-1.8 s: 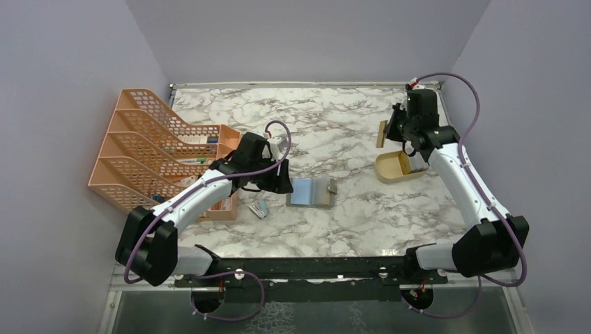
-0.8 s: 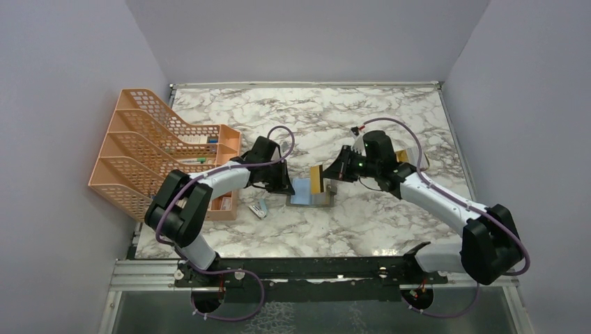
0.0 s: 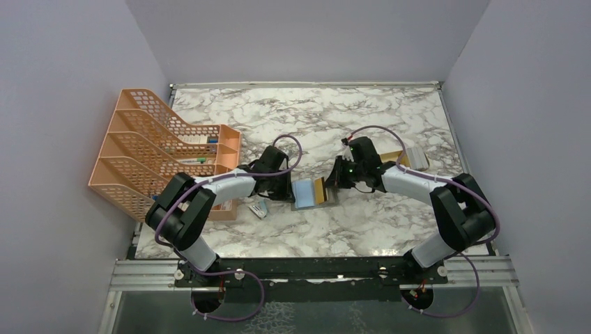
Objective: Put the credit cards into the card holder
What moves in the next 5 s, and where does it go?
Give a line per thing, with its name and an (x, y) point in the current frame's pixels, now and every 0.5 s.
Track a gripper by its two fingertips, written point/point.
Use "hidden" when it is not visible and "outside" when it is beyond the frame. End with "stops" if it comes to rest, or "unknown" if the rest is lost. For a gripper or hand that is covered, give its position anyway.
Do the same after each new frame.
gold card with black stripe: (320, 190) (317, 191) (317, 191) (316, 191) (314, 192) (312, 192) (313, 192) (310, 192) (307, 192) (305, 191) (301, 192)
robot's right gripper: (324, 185)/(325, 185) (320, 186)/(321, 186) (321, 186)/(321, 186) (320, 185)/(321, 185) (318, 187)/(319, 187) (317, 187)/(318, 187) (319, 188)/(322, 189) (316, 192)/(320, 194) (310, 190)/(315, 191) (309, 186)/(314, 187) (306, 187)/(309, 187)

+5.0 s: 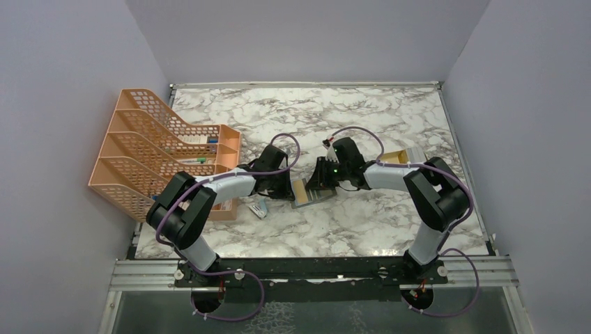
robot's left gripper: (294, 197)/(294, 197) (290, 187)/(294, 187) (283, 175)/(300, 177) (276, 178)/(297, 186) stops
robot's right gripper: (306, 187)/(309, 187) (310, 181)/(317, 182) (337, 160)/(349, 159) (386, 147)/(401, 148) (398, 157)/(414, 156) (406, 156)/(420, 156) (410, 158)/(419, 157) (412, 154)/(418, 154) (404, 153)/(415, 153) (405, 157)/(417, 156) (409, 157)/(417, 156)

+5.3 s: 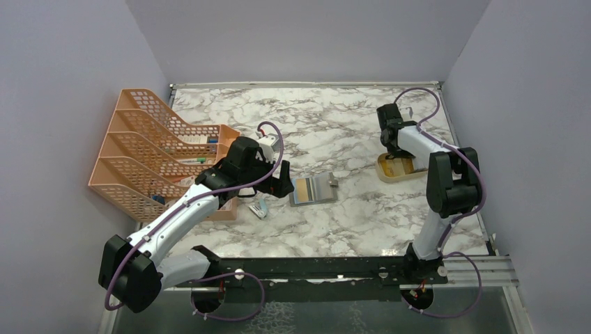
gold credit card: (405, 163) (405, 163) (404, 162) (382, 158) (343, 160) (320, 174) (317, 178) (310, 184) (303, 189) stops
robot's left gripper: (272, 179)/(293, 188) (271, 179)/(293, 188) (269, 178)/(291, 186) (275, 180)/(295, 183) (295, 178)/(305, 175) (308, 172)/(312, 171) (310, 171)/(310, 171) (301, 181)/(301, 181) (299, 182)/(299, 182) (302, 183)/(302, 183) (305, 185)/(305, 185)
robot's right gripper: (410, 156)/(416, 155) (411, 154)/(414, 154) (410, 148)/(411, 148) (388, 144)/(389, 144) (342, 158)/(343, 158) (327, 169)/(327, 169) (322, 171)/(322, 172) (321, 166)/(329, 169) (324, 172)/(334, 173) (327, 187)/(332, 186) (327, 187)/(332, 186)

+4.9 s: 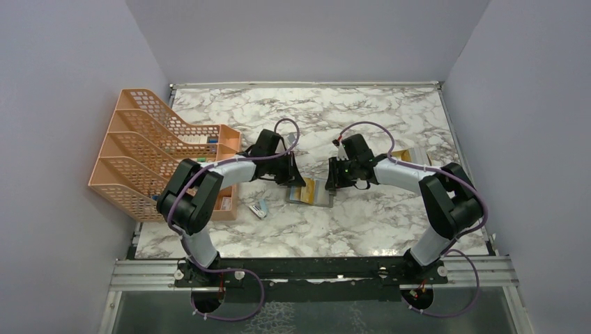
robot's right gripper: (327, 187)/(332, 186) (327, 187)/(333, 186) (326, 187)/(333, 186) (330, 185)/(339, 184) (332, 188)/(338, 187) (332, 188)/(337, 188) (331, 188)/(337, 187) (330, 188)/(338, 188) (331, 189)/(337, 189) (333, 196)/(337, 196) (333, 197)/(336, 197)

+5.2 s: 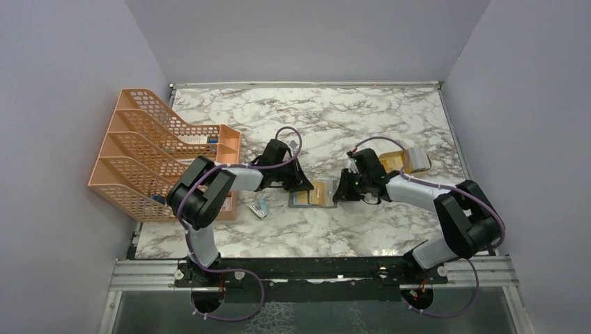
robot's left gripper: (312, 187)/(312, 187) (307, 186)/(314, 184) (305, 189)/(315, 186) (305, 190)/(315, 187) (306, 192)/(316, 189) (304, 191)/(316, 188) (318, 195)/(328, 192) stops

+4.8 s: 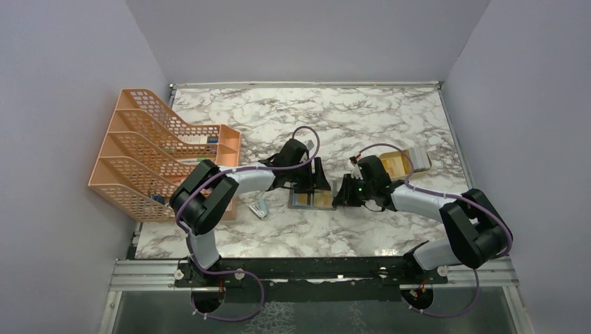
robot's left gripper: (315, 191)/(329, 188) (320, 192)/(334, 188) (316, 192)/(331, 189) (299, 181)/(316, 177) (298, 184)/(316, 182) (300, 186)/(317, 183) (298, 187)/(316, 184) (300, 188)/(317, 184) (310, 188)/(326, 183) (323, 188)/(338, 183) (322, 188)/(338, 186)
robot's right gripper: (333, 203)/(336, 203) (333, 203)/(336, 203) (332, 201)/(338, 202) (332, 198)/(338, 199) (332, 199)/(338, 200) (331, 198)/(337, 199) (331, 199)/(337, 199) (331, 199)/(337, 199) (331, 198)/(337, 199) (336, 193)/(345, 194) (354, 176)/(365, 179)

